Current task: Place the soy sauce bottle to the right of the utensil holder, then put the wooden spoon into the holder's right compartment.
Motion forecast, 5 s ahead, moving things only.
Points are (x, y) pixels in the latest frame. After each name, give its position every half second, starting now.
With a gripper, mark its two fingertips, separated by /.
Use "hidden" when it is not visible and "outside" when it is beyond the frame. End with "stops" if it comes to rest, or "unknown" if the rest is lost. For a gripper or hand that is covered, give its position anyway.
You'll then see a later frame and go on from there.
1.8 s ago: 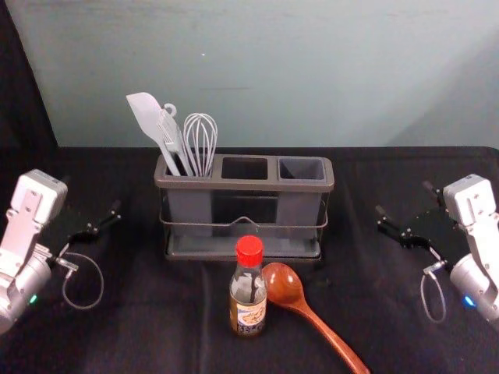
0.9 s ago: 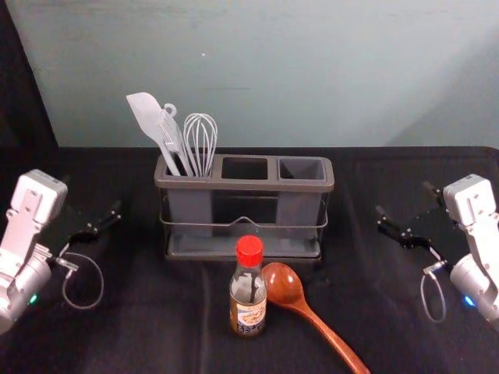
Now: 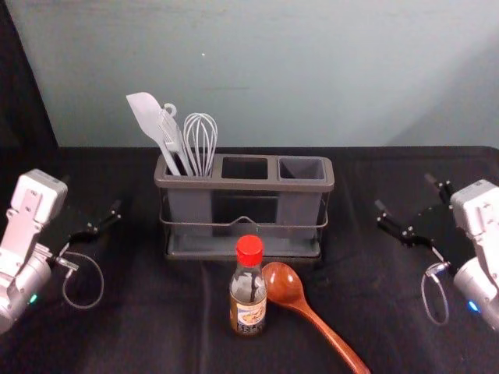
soy sauce bottle with red cap: (248, 288) (248, 288) (248, 288) (248, 288) (248, 288) (248, 288) (248, 288) (248, 288) (247, 290) (251, 289) (269, 289)
robot's right gripper: (379, 204)/(425, 178) (383, 218)/(430, 191) (336, 267)/(368, 224) (286, 299)/(310, 250) (258, 291)/(282, 242) (232, 282)/(258, 233) (226, 279)/(253, 231) (228, 275)/(251, 234) (235, 263)/(246, 244) (235, 263)/(246, 244) (255, 262)/(266, 241)

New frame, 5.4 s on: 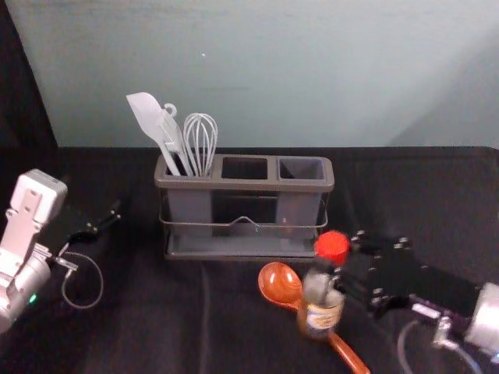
soy sauce bottle with red cap: (323, 288) (384, 262) (392, 229) (381, 212) (372, 207) (364, 204) (356, 204) (351, 203) (352, 203) (356, 207) (356, 207)
robot's right gripper: (315, 260)/(327, 240) (388, 232)/(402, 216) (393, 194)/(408, 181) (378, 173)/(392, 162) (366, 169)/(380, 158) (361, 172)/(374, 162) (357, 172)/(370, 161) (352, 170)/(365, 160) (351, 169)/(364, 159) (346, 172)/(368, 155) (342, 177)/(376, 149)

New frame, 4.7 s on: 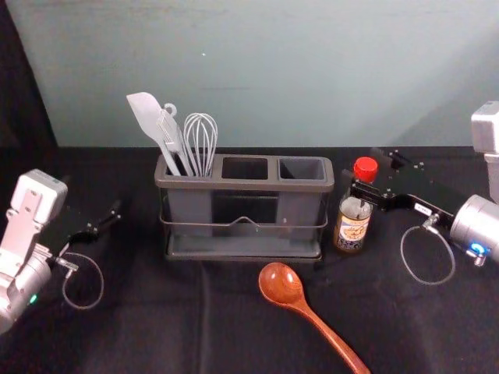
robot's right gripper: (343, 175)/(371, 153) (348, 171)/(384, 142) (360, 168)/(400, 135) (321, 226)/(354, 178) (275, 280)/(308, 240) (273, 303)/(304, 268) (270, 307)/(301, 274) (267, 304)/(297, 271) (262, 303)/(292, 271) stops

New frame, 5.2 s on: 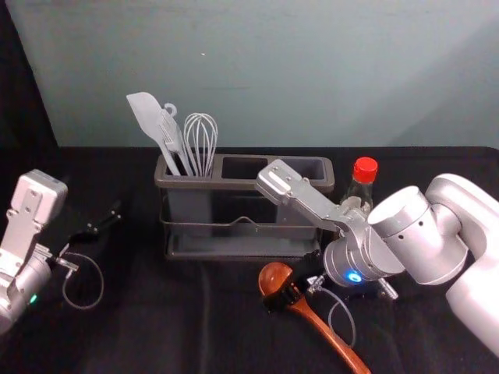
wooden spoon: (309, 313) (309, 313) (308, 300) (304, 260) (301, 214) (304, 164) (306, 107) (299, 85) (286, 81) (283, 89) (290, 102)
robot's right gripper: (262, 304)/(291, 270) (264, 301)/(289, 273) (264, 293)/(289, 263) (257, 243)/(286, 209) (254, 195)/(289, 156) (259, 143)/(298, 100) (266, 80)/(307, 40) (260, 58)/(298, 23) (247, 56)/(284, 23) (241, 68)/(276, 36) (249, 85)/(284, 53)

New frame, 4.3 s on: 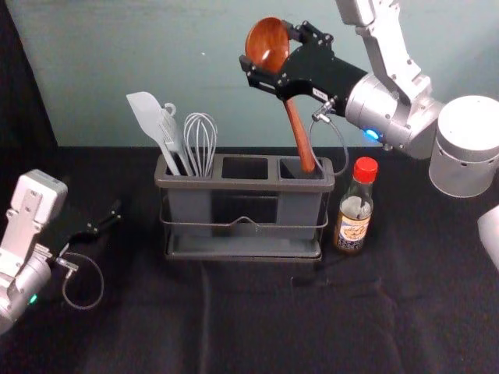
wooden spoon: (281, 83) (287, 97) (294, 110) (296, 125) (296, 141) (296, 157) (291, 162) (284, 165) (287, 166) stops
robot's right gripper: (243, 61)/(278, 28) (244, 82)/(278, 50) (259, 88)/(295, 56) (275, 104)/(311, 73) (277, 121)/(311, 93) (277, 140)/(311, 114) (277, 147)/(310, 120) (275, 148)/(313, 118) (276, 148)/(316, 116) (307, 164)/(355, 133) (336, 211)/(390, 185)

